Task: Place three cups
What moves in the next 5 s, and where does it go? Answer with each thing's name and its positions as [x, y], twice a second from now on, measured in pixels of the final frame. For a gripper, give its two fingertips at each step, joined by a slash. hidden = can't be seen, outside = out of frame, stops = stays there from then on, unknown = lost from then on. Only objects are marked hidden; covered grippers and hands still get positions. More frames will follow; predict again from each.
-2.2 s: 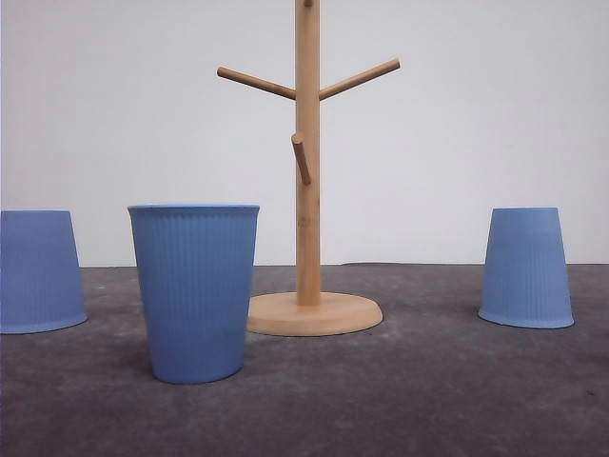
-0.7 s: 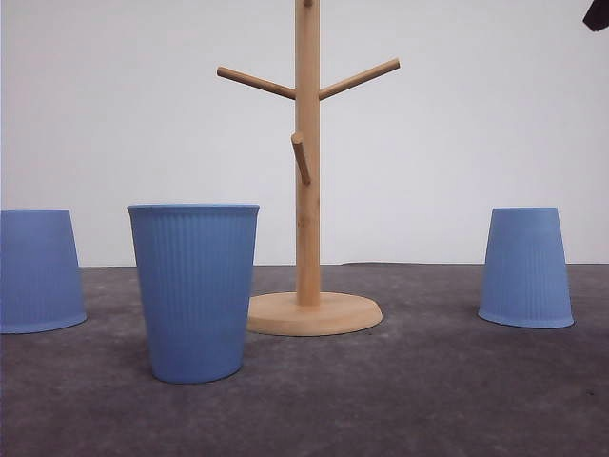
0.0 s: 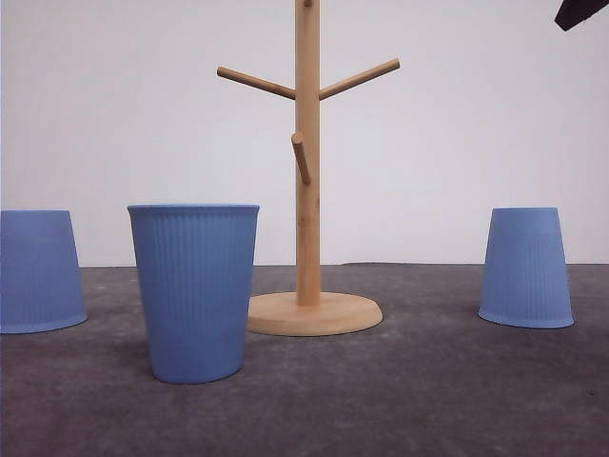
blue ribbed cup: [33, 271] [33, 271] [33, 271] [33, 271] [34, 271] [34, 270] [37, 241] [67, 152] [113, 80] [160, 65] [204, 79]
left gripper: outside [78, 192]/[0, 190] [81, 218]/[0, 213] [80, 240]/[0, 232] [75, 240]/[0, 230] [72, 239]/[0, 230] [69, 208]/[0, 205] [83, 108]/[18, 134] [109, 29]/[69, 85] [146, 16]/[125, 80] [188, 31]/[171, 95]

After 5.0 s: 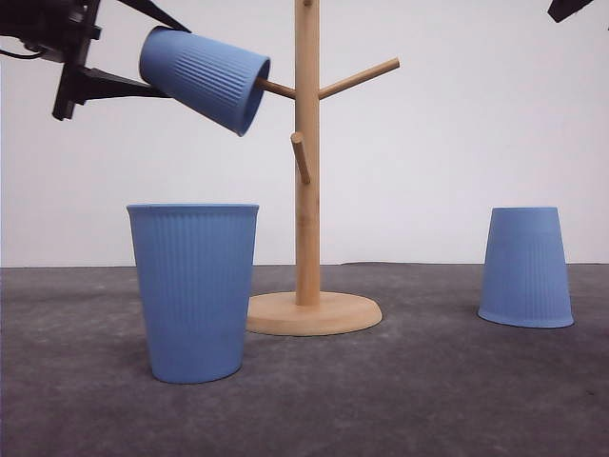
blue ribbed cup: [207, 80] [216, 89] [226, 98] [233, 105] stops
blue ribbed cup: [525, 268] [525, 268] [525, 268] [525, 268] [525, 268] [525, 268] [525, 268] [524, 268] [527, 207] [511, 86] [456, 42]
left gripper: [191, 32]/[174, 96] [202, 38]/[182, 105] [213, 44]/[190, 115] [219, 49]/[194, 124] [164, 45]/[122, 123] [82, 67]/[35, 139] [45, 74]/[0, 145] stops
right gripper: [552, 18]/[607, 74] [552, 18]/[607, 74] [552, 18]/[607, 74] [552, 18]/[607, 74] [552, 18]/[607, 74] [576, 68]/[607, 107] [544, 151]/[607, 173] [497, 230]/[578, 239] [491, 192]/[567, 203] [496, 64]/[549, 94] [451, 5]/[480, 64]

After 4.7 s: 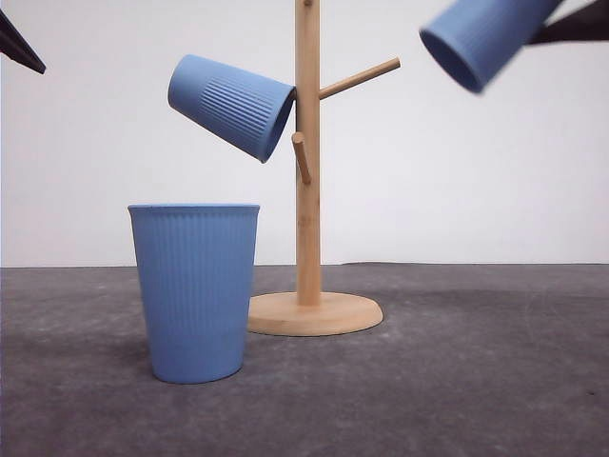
blue ribbed cup: [491, 28] [432, 52] [390, 86] [386, 97] stops
blue ribbed cup: [194, 290] [194, 290] [194, 290] [194, 290] [194, 290] [194, 290] [194, 290] [237, 253] [345, 159] [453, 65] [514, 38]
left gripper: [44, 72]/[0, 143] [44, 72]/[0, 143] [44, 72]/[0, 143] [44, 72]/[0, 143] [42, 81]/[0, 149] [63, 113]/[9, 174] [135, 175]/[59, 219] [220, 195]/[149, 225] [303, 139]/[260, 163] [385, 84]/[371, 100] [421, 38]/[406, 76]
right gripper: [495, 0]/[523, 44] [422, 9]/[451, 77] [380, 46]/[411, 113] [380, 74]/[420, 144] [391, 73]/[440, 148] [431, 79]/[491, 162] [491, 120]/[562, 203] [521, 108]/[596, 194] [512, 58]/[578, 161] [502, 8]/[561, 129] [527, 8]/[506, 138]

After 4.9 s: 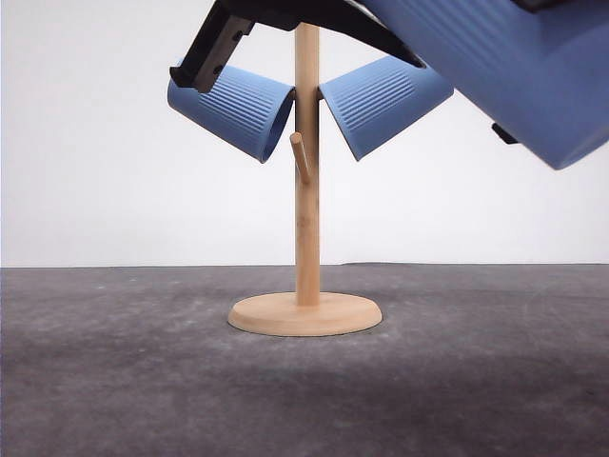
blue ribbed cup: [512, 34] [520, 55] [427, 58] [306, 91] [312, 132] [307, 139] [303, 163] [300, 179] stops
left gripper: [440, 46]/[425, 67] [347, 8]/[326, 111] [214, 0]/[167, 51] outside outside [109, 0]/[63, 0] [109, 0]/[62, 0] [109, 0]/[62, 0] [109, 0]/[62, 0] [71, 0]/[28, 18] outside
right gripper: [523, 8]/[497, 131] [542, 9]/[541, 165] [383, 2]/[413, 161] [257, 28]/[267, 152] [280, 68]/[272, 173] [282, 78]/[270, 174] [268, 107]/[267, 196] [258, 102]/[260, 201] [275, 99]/[281, 213] [398, 124]/[420, 247] [500, 114]/[534, 194]

